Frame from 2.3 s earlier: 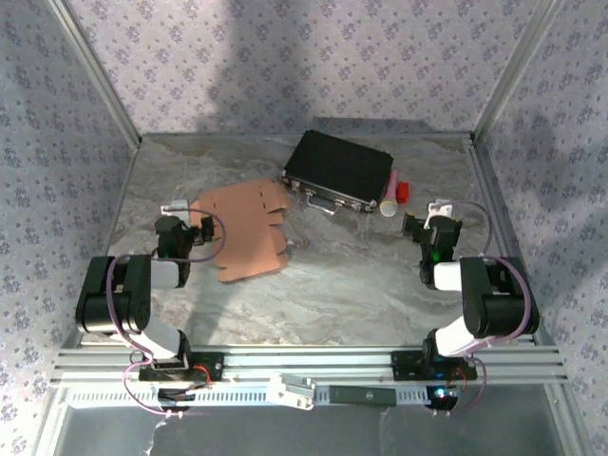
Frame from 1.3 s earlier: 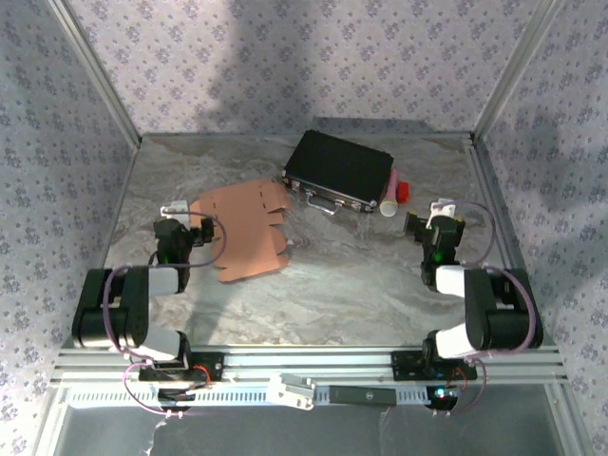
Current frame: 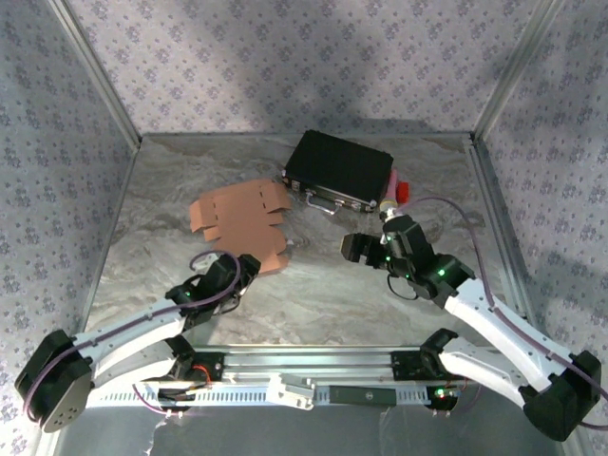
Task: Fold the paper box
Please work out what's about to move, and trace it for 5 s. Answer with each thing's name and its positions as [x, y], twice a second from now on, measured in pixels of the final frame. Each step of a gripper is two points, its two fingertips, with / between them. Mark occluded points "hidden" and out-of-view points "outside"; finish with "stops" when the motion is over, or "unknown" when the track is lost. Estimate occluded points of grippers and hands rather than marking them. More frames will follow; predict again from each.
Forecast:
brown cardboard box blank: [242, 226] [242, 226] [242, 220] [241, 216] [241, 216] [241, 216] [241, 216] [240, 209] [237, 210] [233, 215] [225, 233]
robot's left gripper: [243, 282]/[255, 264] [246, 282]/[253, 262] [251, 271]/[252, 269] [229, 265]/[229, 264] [229, 280]/[234, 267] [245, 277]/[248, 260] [248, 265]/[249, 252] [244, 258]/[245, 249] [242, 253]/[242, 252] [225, 255]/[225, 255] [212, 284]/[212, 284]
robot's right gripper: [346, 243]/[375, 248] [342, 244]/[370, 250] [342, 245]/[370, 251] [341, 246]/[369, 253] [318, 245]/[345, 250] [302, 238]/[328, 243] [271, 223]/[292, 231] [263, 224]/[283, 234] [258, 227]/[277, 238] [264, 222]/[284, 232] [261, 212]/[282, 222]

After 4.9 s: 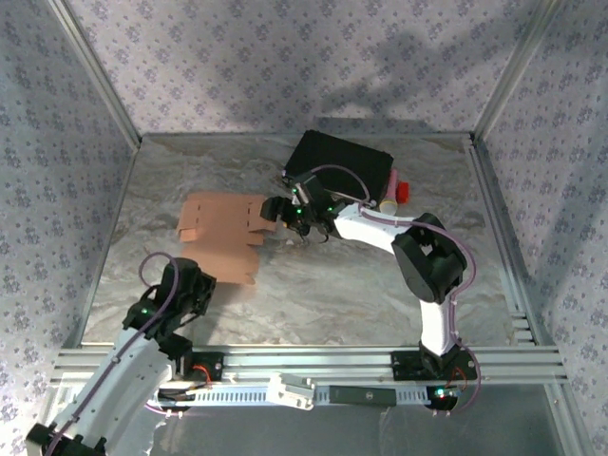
brown cardboard box blank: [224, 234] [228, 228] [232, 223] [230, 221] [228, 208] [251, 191] [313, 190] [320, 189] [328, 189] [335, 189] [339, 195]
robot's left gripper: [212, 282]/[212, 282] [215, 270]/[215, 270] [217, 261]/[217, 260] [216, 258]/[216, 258] [201, 248]/[212, 225] [190, 224]/[203, 206] [215, 240]/[227, 228] [255, 222]/[265, 212] [279, 207]/[289, 199] [292, 207]/[293, 207] [301, 185]/[302, 185]
robot's right gripper: [264, 214]/[284, 224] [263, 253]/[282, 252] [247, 285]/[256, 260] [235, 268]/[241, 249] [237, 251]/[237, 251] [278, 177]/[279, 176] [353, 185]/[354, 185] [375, 189]/[375, 190] [379, 188]/[379, 188] [380, 191]/[381, 192] [380, 179]/[394, 194]

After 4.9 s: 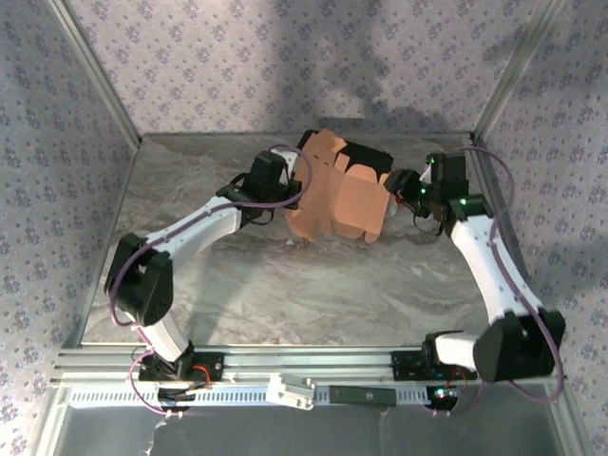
brown cardboard box blank: [337, 191] [347, 209] [350, 213] [345, 214] [340, 213] [337, 214] [335, 215] [333, 221] [330, 229] [323, 233] [320, 232]
robot's left gripper: [297, 190]/[298, 190] [312, 197]/[313, 197] [322, 194]/[322, 194] [325, 193]/[327, 195] [254, 187]/[277, 196] [279, 220]/[301, 236] [282, 210]/[310, 231] [298, 214]/[299, 215] [287, 223]/[288, 224] [282, 228]/[283, 228] [281, 230]/[281, 230]
robot's right gripper: [387, 183]/[401, 195] [344, 164]/[354, 184] [348, 164]/[353, 181] [353, 176]/[353, 177] [365, 175]/[365, 176] [364, 177]/[364, 178] [362, 179]/[362, 180] [359, 178]/[360, 182] [328, 184]/[334, 205] [329, 185]/[333, 198] [327, 182]/[329, 187]

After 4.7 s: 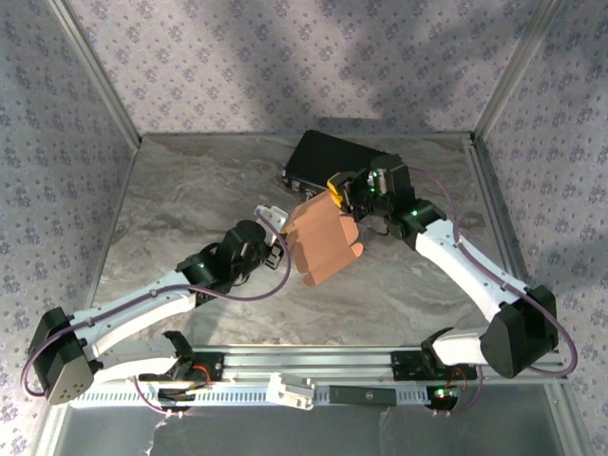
brown cardboard box blank: [322, 234] [319, 230] [316, 231] [314, 233] [314, 233] [313, 234] [314, 234] [324, 250] [333, 249] [337, 249] [339, 253]
robot's left gripper: [282, 230]/[282, 230] [279, 229]/[279, 230] [266, 225]/[286, 236] [267, 191]/[284, 190] [285, 215]/[301, 203] [295, 217]/[311, 205] [284, 214]/[303, 202] [245, 230]/[256, 222] [244, 242]/[254, 237] [246, 243]/[255, 240] [251, 248]/[258, 246]
robot's right gripper: [330, 184]/[332, 191] [327, 181]/[328, 188] [326, 187]/[326, 188] [326, 187]/[327, 187] [325, 188]/[325, 189] [323, 189]/[323, 190] [326, 190]/[326, 191] [338, 202]/[338, 203] [334, 209]/[335, 209] [332, 214]/[332, 214] [333, 223]/[333, 223]

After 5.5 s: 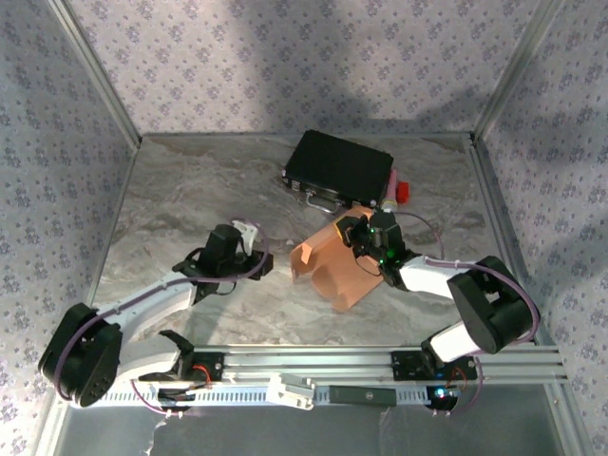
brown cardboard box blank: [340, 256] [341, 258] [343, 259] [344, 259] [343, 257] [342, 256] [341, 255] [338, 253] [329, 252] [314, 251] [300, 250]
robot's left gripper: [266, 258]/[273, 259] [288, 263]/[294, 269] [298, 264]/[304, 271] [301, 264]/[308, 271] [302, 261]/[310, 267] [302, 256]/[311, 262] [303, 251]/[312, 256] [306, 250]/[307, 250] [300, 245]/[300, 245] [285, 236]/[285, 236] [265, 232]/[265, 232]
robot's right gripper: [336, 223]/[337, 223] [336, 222]/[336, 223] [338, 224]/[338, 224] [335, 223]/[335, 223] [334, 222]/[334, 223] [333, 223]/[333, 223] [334, 221]/[334, 221] [337, 218]/[337, 218] [332, 220]/[332, 223] [338, 208]/[341, 221] [342, 197]/[354, 208]

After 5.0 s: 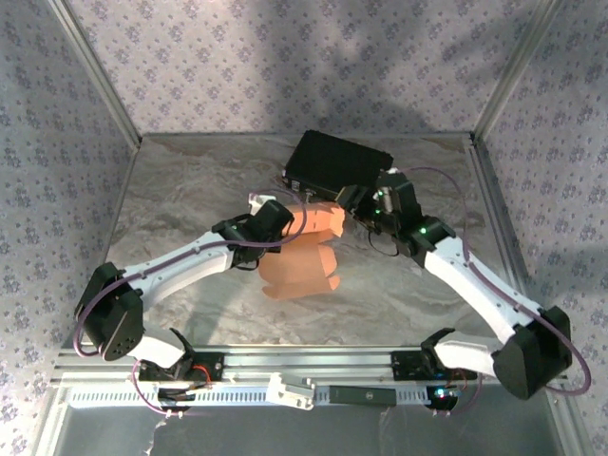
brown cardboard box blank: [300, 250] [295, 266] stops
robot's left gripper: [265, 232]/[265, 232] [261, 246]/[261, 246] stops
robot's right gripper: [341, 197]/[354, 208] [321, 215]/[336, 222] [310, 216]/[323, 223] [306, 219]/[314, 225] [320, 220]/[333, 230] [328, 250]/[341, 258] [319, 243]/[329, 249] [322, 242]/[335, 249] [321, 247]/[334, 254] [311, 238]/[323, 244] [298, 241]/[309, 246]

